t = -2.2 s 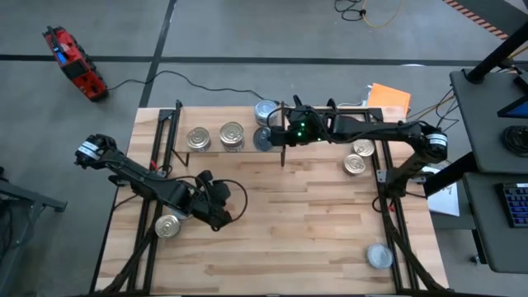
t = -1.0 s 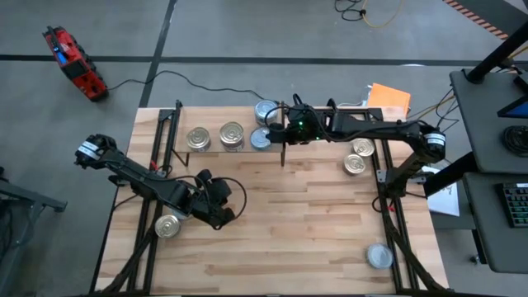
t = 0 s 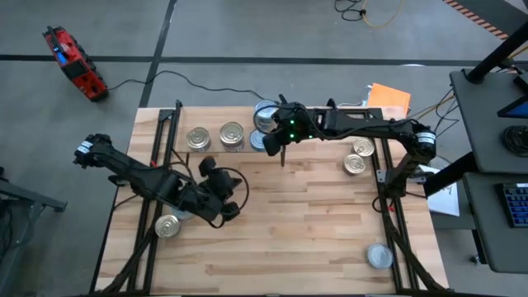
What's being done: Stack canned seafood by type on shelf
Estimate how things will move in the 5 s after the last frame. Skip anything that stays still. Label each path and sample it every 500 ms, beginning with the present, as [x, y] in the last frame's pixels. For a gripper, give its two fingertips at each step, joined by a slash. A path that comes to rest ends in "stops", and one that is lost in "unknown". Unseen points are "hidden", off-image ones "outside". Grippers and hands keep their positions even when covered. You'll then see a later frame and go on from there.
robot's left gripper: [241, 181]/[241, 181] [234, 163]/[234, 163] [233, 162]/[233, 162] [232, 179]/[232, 179] [212, 195]/[212, 195] [189, 206]/[189, 206] [187, 206]/[187, 206] [197, 210]/[197, 210] [215, 219]/[215, 219] [249, 232]/[249, 232] [248, 226]/[248, 226]
robot's right gripper: [265, 138]/[265, 138] [269, 143]/[269, 143] [272, 139]/[272, 139] [283, 148]/[283, 148] [293, 170]/[293, 170] [295, 176]/[295, 176] [294, 176]/[294, 176] [293, 176]/[293, 176] [297, 184]/[297, 184] [306, 205]/[306, 205] [292, 217]/[292, 217]

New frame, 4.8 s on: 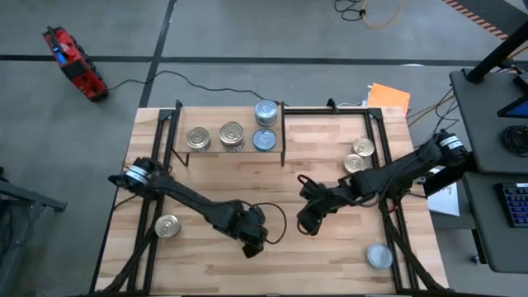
robot's left gripper: [250, 230]/[250, 230] [237, 221]/[237, 221] [233, 229]/[233, 229] [234, 231]/[234, 231] [235, 234]/[235, 234] [238, 233]/[238, 233] [241, 233]/[241, 233] [236, 229]/[236, 229] stops
robot's right gripper: [299, 216]/[299, 216] [289, 212]/[289, 212] [279, 209]/[279, 209] [270, 219]/[270, 219] [269, 226]/[269, 226] [265, 226]/[265, 226] [261, 226]/[261, 226] [263, 225]/[263, 225] [260, 225]/[260, 225] [259, 226]/[259, 225] [249, 226]/[249, 226]

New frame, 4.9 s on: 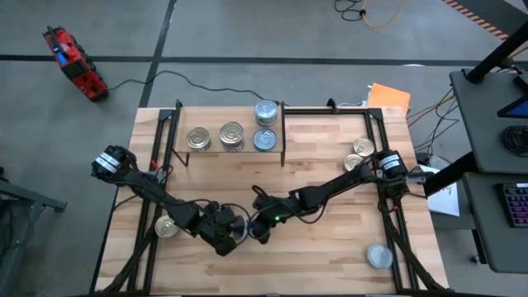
green-labelled tuna can: [241, 228] [240, 227] [240, 227] [241, 227] [240, 227] [240, 228] [242, 227] [243, 225] [245, 223] [248, 221] [257, 197]
robot's left gripper: [233, 230]/[233, 230] [237, 234]/[237, 234] [236, 232]/[236, 232] [235, 232]/[235, 232] [234, 232]/[234, 232] [235, 233]/[235, 233] [236, 234]/[236, 234] [242, 233]/[242, 233] [242, 232]/[242, 232] [241, 233]/[241, 233] [232, 218]/[232, 218]
robot's right gripper: [250, 226]/[250, 226] [249, 221]/[249, 221] [246, 225]/[246, 225] [245, 224]/[245, 224] [246, 223]/[246, 223] [247, 225]/[248, 222] [246, 229]/[251, 219] [246, 235]/[250, 222] [246, 235]/[248, 224] [252, 228]/[253, 222] [269, 202]/[270, 195]

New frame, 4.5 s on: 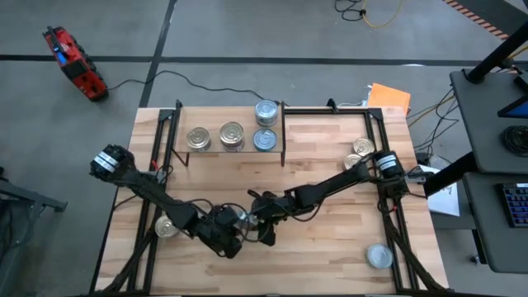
green-labelled tuna can: [248, 221] [257, 197] [267, 173] [276, 153] [278, 134] [274, 113] [271, 106] [267, 92] [267, 99] [267, 106] [266, 108]
robot's left gripper: [241, 233]/[241, 233] [232, 218]/[232, 218] [231, 202]/[231, 202] [239, 185]/[239, 185] [253, 141]/[253, 141] [246, 118]/[246, 118] [237, 112]/[237, 112] [232, 97]/[234, 99] [236, 88]/[244, 105] [249, 94]/[255, 114] [240, 98]/[245, 118]
robot's right gripper: [252, 228]/[253, 222] [269, 202]/[270, 195] [274, 177]/[277, 169] [283, 167]/[285, 159] [288, 145]/[288, 136] [286, 116]/[285, 109] [281, 111]/[280, 105] [275, 98]/[276, 91] [273, 113]/[273, 103] stops

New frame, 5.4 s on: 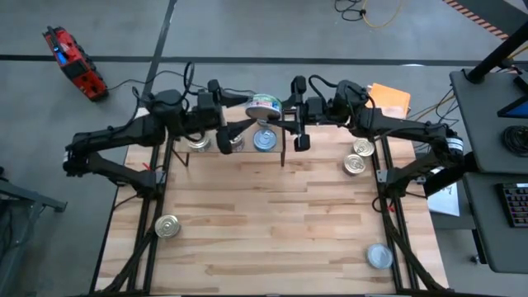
green-labelled tuna can: [264, 107] [263, 108] [261, 106] [258, 102] [254, 98] [262, 99] [271, 97] [268, 112] stops
robot's left gripper: [252, 99]/[256, 119] [258, 102]/[261, 115] [243, 83]/[246, 88] [238, 94]/[239, 90] [249, 101]/[250, 96] [265, 106]/[266, 101] [254, 90]/[255, 81] [199, 45]/[203, 55] [188, 44]/[193, 53] [192, 46]/[198, 56] [193, 48]/[199, 57]
robot's right gripper: [268, 120]/[268, 110] [267, 124]/[266, 114] [269, 123]/[268, 102] [274, 115]/[281, 91] [270, 111]/[272, 98] [267, 110]/[269, 99] [272, 98]/[273, 93] [274, 118]/[273, 112] [269, 110]/[268, 104] [269, 111]/[268, 104] [269, 115]/[267, 99]

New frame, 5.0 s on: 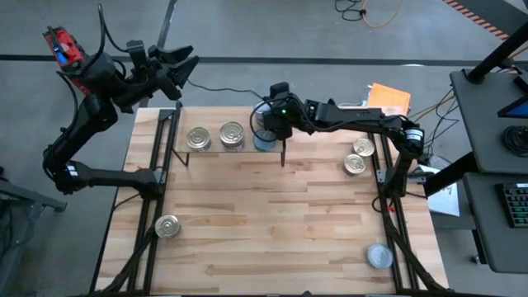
gold pull-tab can: [354, 165] [354, 165] [354, 165] [354, 165] [354, 165] [354, 165] [354, 165] [354, 165] [353, 165] [346, 165] [337, 162]
robot's left gripper: [193, 48]/[199, 57] [200, 62]/[207, 70] [207, 64]/[214, 72] [207, 64]/[214, 72] [207, 64]/[214, 71] [210, 76]/[218, 83] [215, 85]/[222, 95] [222, 94]/[227, 107] [235, 115]/[235, 116] [239, 113]/[240, 115] [240, 111]/[240, 112]
robot's right gripper: [269, 115]/[267, 99] [269, 115]/[269, 96] [271, 114]/[272, 95] [270, 117]/[272, 97] [272, 117]/[275, 97] [289, 124]/[292, 110] [319, 168]/[324, 162] [337, 174]/[338, 174] [348, 169]/[348, 169] [346, 164]/[346, 164] [322, 174]/[322, 174]

